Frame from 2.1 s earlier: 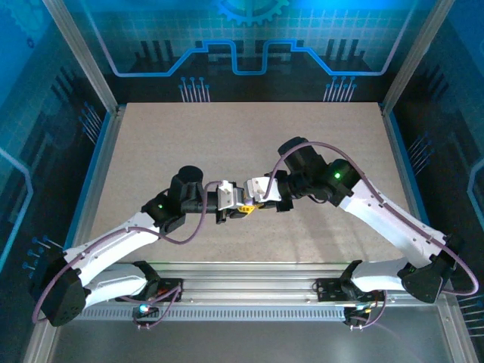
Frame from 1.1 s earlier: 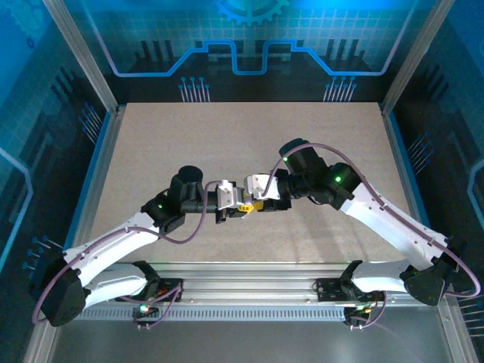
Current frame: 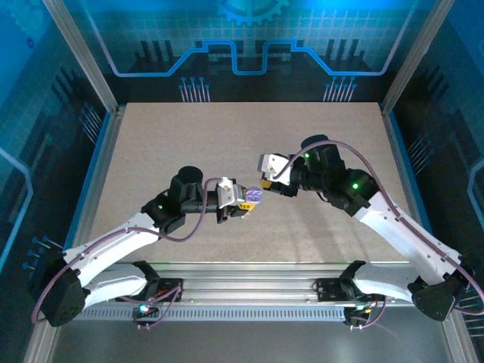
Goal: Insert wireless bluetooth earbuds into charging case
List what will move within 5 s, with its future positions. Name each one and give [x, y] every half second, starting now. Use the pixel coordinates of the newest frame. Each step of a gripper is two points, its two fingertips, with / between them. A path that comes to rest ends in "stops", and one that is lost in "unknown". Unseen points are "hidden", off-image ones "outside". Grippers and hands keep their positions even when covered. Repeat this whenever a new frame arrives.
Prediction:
purple charging case: [253, 197] [230, 184] [206, 171] [197, 173] [186, 176] [182, 177] [182, 177] [183, 178] [184, 178] [191, 178] [201, 178]
robot's left gripper: [254, 198]/[254, 205] [229, 179]/[232, 184] [207, 175]/[212, 178] [199, 176]/[203, 179] [184, 179]/[189, 180] [181, 179]/[187, 181] [181, 179]/[187, 181] [182, 180]/[188, 182] [183, 181]/[189, 182] [188, 181]/[193, 183] [201, 182]/[206, 185]
robot's right gripper: [265, 176]/[269, 162] [265, 179]/[273, 171] [255, 200]/[265, 201] [245, 206]/[253, 198] [249, 208]/[249, 197] [247, 211]/[244, 201] [246, 216]/[243, 207] [247, 217]/[245, 210] [247, 216]/[246, 213] [246, 214]/[246, 211] [250, 198]/[250, 194]

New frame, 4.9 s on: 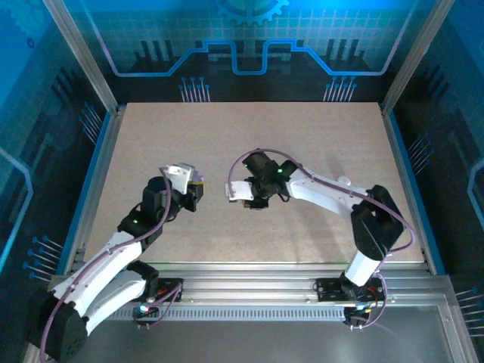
purple charging case: [197, 178] [218, 181] [239, 183] [251, 185] [254, 188] [256, 189] [258, 185] stops
robot's left gripper: [197, 181]/[202, 183] [223, 186]/[228, 189] [246, 187]/[249, 191] [254, 187]/[257, 192] [258, 190]/[261, 195] [262, 191]/[265, 196] [260, 185]/[263, 190] stops
robot's right gripper: [248, 200]/[248, 197] [264, 184]/[265, 181] [269, 179]/[271, 178] [269, 182]/[272, 181] [262, 182]/[265, 181] [263, 179]/[265, 179] stops

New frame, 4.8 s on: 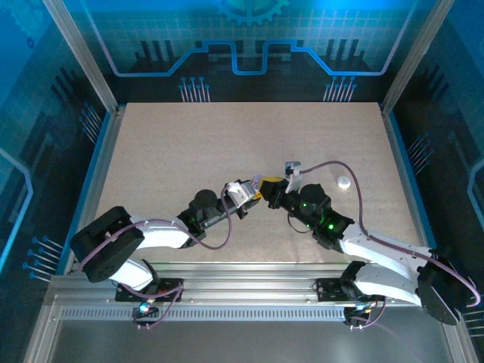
purple charging case: [257, 184] [257, 184] [257, 183] [256, 182] [256, 182] [256, 181] [256, 181] [256, 181] [256, 181] [253, 180] [248, 181]
robot's left gripper: [260, 185]/[263, 190] [260, 185]/[263, 190] [260, 184]/[263, 189] [260, 183]/[263, 188] [260, 183]/[263, 188] [260, 183]/[263, 188] [260, 183]/[263, 188] [260, 183]/[263, 188] [260, 183]/[263, 188] [256, 181]/[260, 185] [247, 184]/[251, 188]
robot's right gripper: [265, 177]/[268, 177] [264, 178]/[267, 178] [265, 178]/[268, 178] [267, 176]/[270, 176] [265, 175]/[268, 174] [264, 175]/[267, 175] [264, 176]/[267, 176] [264, 176]/[267, 176] [263, 176]/[265, 176] [278, 175]/[281, 175] [284, 183]/[287, 183]

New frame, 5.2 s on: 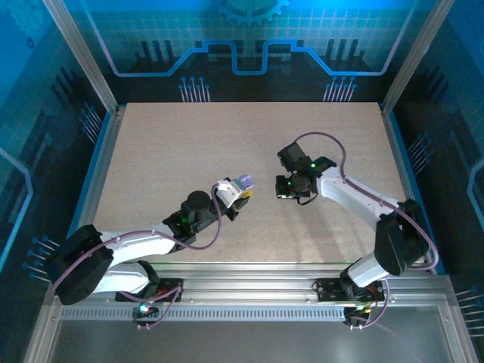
purple charging case: [246, 182] [245, 183] [245, 184] [244, 185] [244, 185] [244, 185] [244, 185] [244, 185] [244, 185] [247, 186] [258, 187]
robot's left gripper: [247, 185]/[250, 189] [246, 186]/[249, 191] [245, 187]/[249, 192] [245, 188]/[249, 192] [245, 189]/[248, 193] [244, 189]/[248, 194] [244, 189]/[248, 194] [244, 189]/[248, 194] [244, 189]/[248, 194] [247, 190]/[250, 194] [259, 189]/[262, 194]
robot's right gripper: [285, 191]/[288, 191] [291, 201]/[295, 201] [297, 212]/[303, 212] [297, 214]/[303, 215] [297, 209]/[306, 210] [297, 210]/[307, 211] [297, 213]/[305, 214] [296, 214]/[302, 215] [297, 214]/[302, 215] [300, 211]/[303, 212] [299, 189]/[302, 191]

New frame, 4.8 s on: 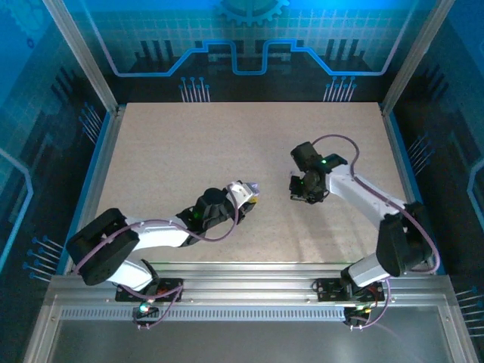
purple charging case: [253, 189] [266, 184] [271, 183] [270, 182] [270, 182] [269, 182] [269, 182] [269, 182] [270, 181] [269, 180] [261, 175]
purple wireless earbud: hidden hidden hidden [271, 178] [272, 179] [273, 180] [271, 181] [269, 181] [270, 183] [269, 182] [261, 177]
robot's left gripper: [253, 193]/[256, 197] [267, 187]/[270, 191] [272, 186]/[275, 190] [274, 184]/[277, 189] [274, 184]/[277, 189] [274, 184]/[277, 188] [274, 184]/[277, 189] [274, 185]/[277, 190] [274, 184]/[277, 188] [272, 181]/[275, 186] [265, 177]/[268, 181]
robot's right gripper: [299, 196]/[303, 197] [297, 182]/[301, 184] [288, 176]/[291, 177] [277, 172]/[280, 172] [276, 172]/[279, 173] [278, 174]/[281, 174] [274, 178]/[277, 178] [273, 179]/[279, 179] [277, 179]/[285, 180] [286, 176]/[294, 176] [291, 173]/[299, 174]

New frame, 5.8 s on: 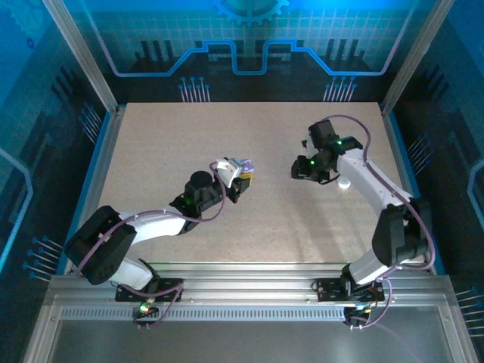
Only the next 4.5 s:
purple charging case: [247, 166] [240, 163] [237, 162] [236, 161] [236, 161] [235, 160] [235, 160] [236, 162] [241, 165] [249, 167]
purple wireless earbud: [247, 169] [240, 166] [237, 164] [236, 163] [236, 163] [235, 163] [235, 163] [236, 164] [241, 167] [249, 169]
robot's left gripper: [247, 170]/[251, 173] [240, 167]/[244, 170] [237, 165]/[241, 168] [237, 165]/[241, 168] [236, 164]/[240, 167] [235, 164]/[240, 167] [235, 164]/[240, 167] [236, 164]/[240, 168] [238, 168]/[242, 171] [253, 172]/[257, 175]
robot's right gripper: [299, 175]/[307, 176] [298, 171]/[306, 173] [294, 171]/[302, 173] [294, 173]/[300, 175] [294, 175]/[299, 176] [294, 174]/[299, 175] [294, 173]/[299, 174] stops

